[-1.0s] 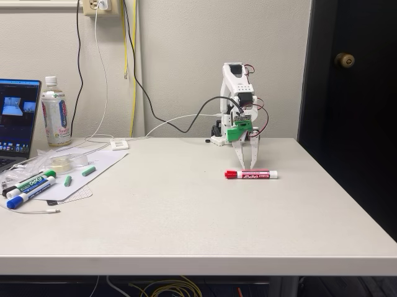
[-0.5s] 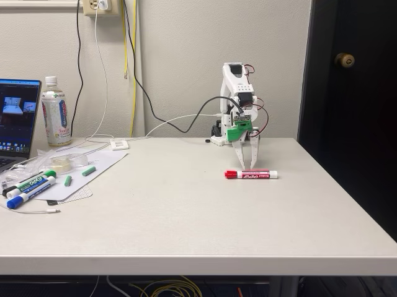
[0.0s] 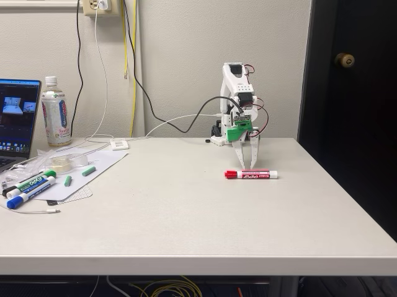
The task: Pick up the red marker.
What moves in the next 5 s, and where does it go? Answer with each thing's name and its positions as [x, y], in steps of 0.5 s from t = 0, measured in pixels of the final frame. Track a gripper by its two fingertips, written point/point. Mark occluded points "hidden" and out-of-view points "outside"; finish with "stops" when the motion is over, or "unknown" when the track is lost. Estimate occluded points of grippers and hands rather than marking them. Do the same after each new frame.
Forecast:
red marker: [251, 174] [251, 174] [251, 174] [251, 174] [251, 174] [251, 174] [251, 174] [251, 174] [252, 174] [251, 162] [249, 140]
white robot gripper: [244, 169]/[251, 169] [244, 169]/[251, 169] [244, 166]/[251, 166] [246, 157]/[252, 157] [245, 161]/[252, 162] [244, 165]/[251, 168] [244, 169]/[252, 173] [245, 174]/[251, 178] [246, 176]/[251, 179] [246, 164]/[251, 167] [244, 143]/[247, 143]

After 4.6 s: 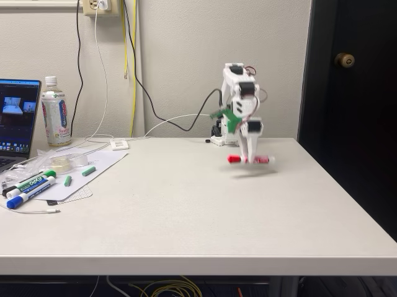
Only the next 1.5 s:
red marker: [251, 159] [248, 136] [245, 112] [242, 88]
white robot gripper: [246, 161]/[251, 163] [243, 139]/[246, 138] [241, 116]/[242, 112] [238, 93]/[238, 86]

